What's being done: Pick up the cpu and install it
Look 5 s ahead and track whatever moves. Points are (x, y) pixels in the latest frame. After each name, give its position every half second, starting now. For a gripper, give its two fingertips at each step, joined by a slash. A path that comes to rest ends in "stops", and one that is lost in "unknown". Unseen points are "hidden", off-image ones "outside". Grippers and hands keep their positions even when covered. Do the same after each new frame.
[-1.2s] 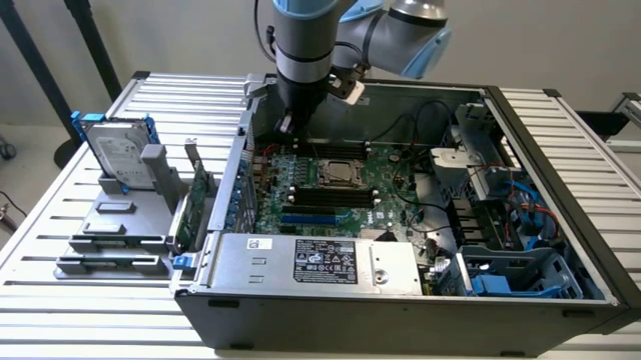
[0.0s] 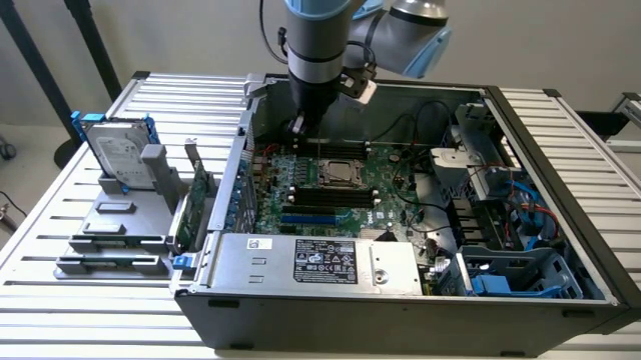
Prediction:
metal CPU socket lever: (319, 146) (321, 147) (324, 147) (327, 148) (330, 149) stops
gripper: (313, 136)/(313, 136) (317, 136)/(317, 136) (320, 138)/(320, 137) (321, 141)/(321, 141) (322, 144)/(322, 144) (324, 147)/(324, 146) (324, 150)/(324, 150) stops

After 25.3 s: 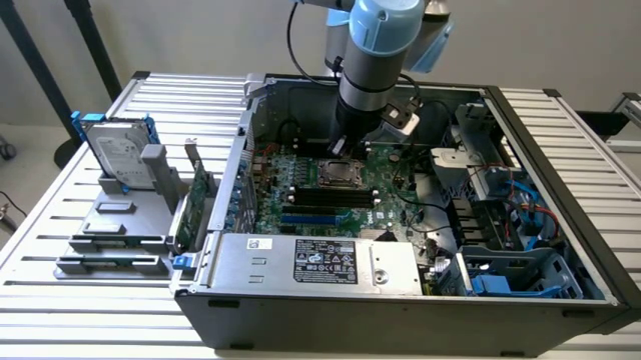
gripper: (348, 159)/(348, 159) (347, 158)/(347, 158) (343, 158)/(343, 157) (338, 157)/(338, 157) (335, 155)/(335, 155) (333, 155)/(333, 155) (333, 155)/(333, 155) (333, 155)/(333, 155) (333, 157)/(334, 157) stops

